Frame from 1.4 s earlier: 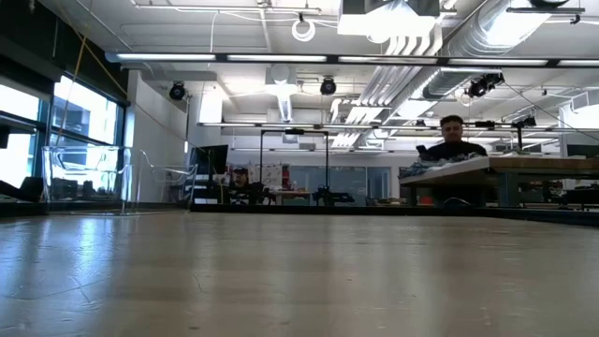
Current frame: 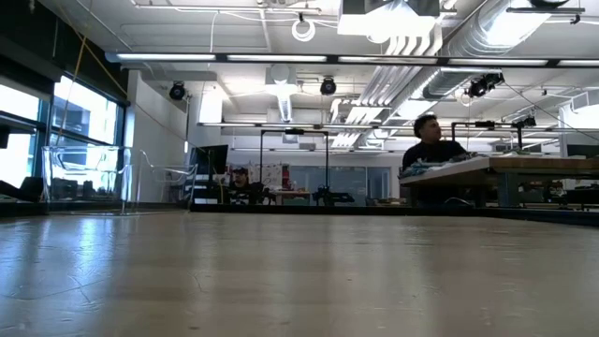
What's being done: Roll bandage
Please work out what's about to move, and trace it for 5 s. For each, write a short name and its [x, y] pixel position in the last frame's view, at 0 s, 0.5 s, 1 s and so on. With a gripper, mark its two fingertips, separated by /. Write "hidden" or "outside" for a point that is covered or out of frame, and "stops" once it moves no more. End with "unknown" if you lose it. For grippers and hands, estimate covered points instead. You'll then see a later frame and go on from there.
red bandage roll: hidden hidden hidden hidden hidden hidden [350, 2] [315, 4] [311, 3] [307, 2] hidden
clear plastic bag: hidden hidden hidden hidden [299, 3] [310, 5] [352, 9] [314, 9] [307, 8] [301, 7] hidden

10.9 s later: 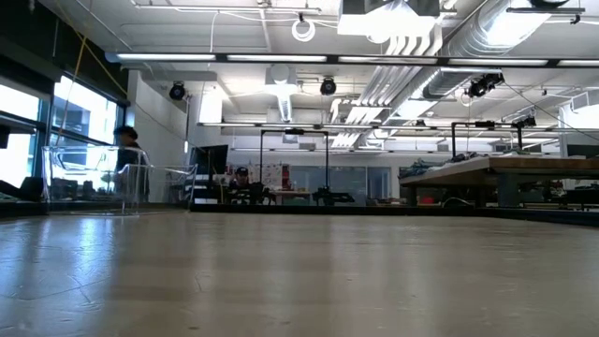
red bandage roll: hidden hidden hidden hidden [312, 1] [308, 2] [318, 4] [391, 5] [366, 3] [304, 1] [282, 0]
clear plastic bag: hidden hidden hidden hidden [316, 3] [316, 5] [328, 8] [387, 10] [368, 7] [320, 3] [304, 2]

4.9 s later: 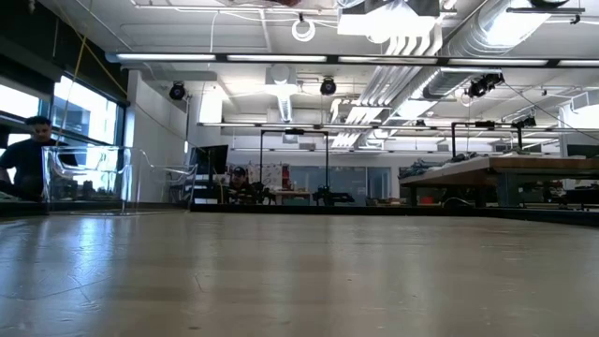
red bandage roll: [283, 0] hidden hidden hidden [397, 0] [386, 0] hidden hidden hidden hidden hidden
clear plastic bag: [304, 2] hidden hidden hidden [387, 4] [371, 3] [366, 1] [360, 0] [349, 1] [342, 2] hidden

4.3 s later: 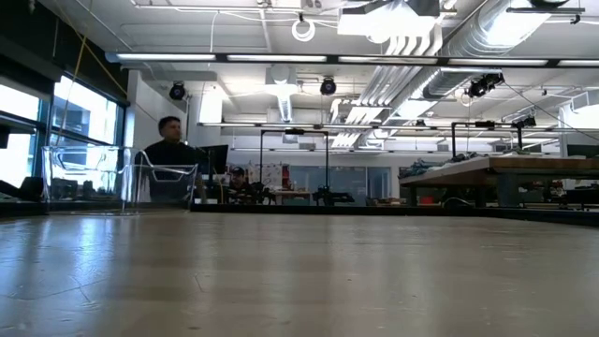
clear plastic bag: [342, 2] hidden hidden hidden [365, 1] [365, 1] [385, 5] [381, 5] hidden [376, 7] [374, 4]

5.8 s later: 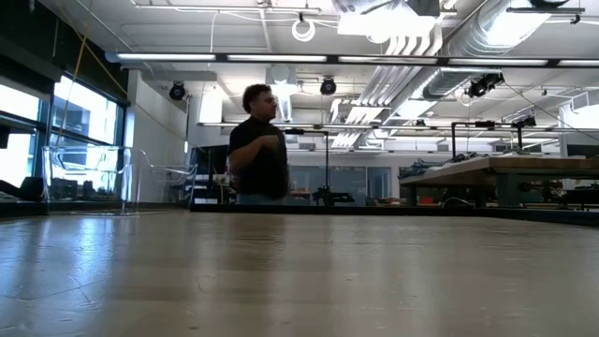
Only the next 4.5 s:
red bandage roll: hidden hidden hidden hidden [205, 51] [172, 99] [136, 150] [122, 166] [108, 176] [113, 182]
clear plastic bag: [370, 3] [357, 3] [356, 5] hidden [220, 30] [186, 81] [148, 134] [124, 142] [110, 149] [109, 153]
black robot gripper: outside outside outside outside outside outside [159, 116]/[163, 115] [139, 127]/[142, 126] [95, 100]/[111, 110] [95, 104]/[104, 110]

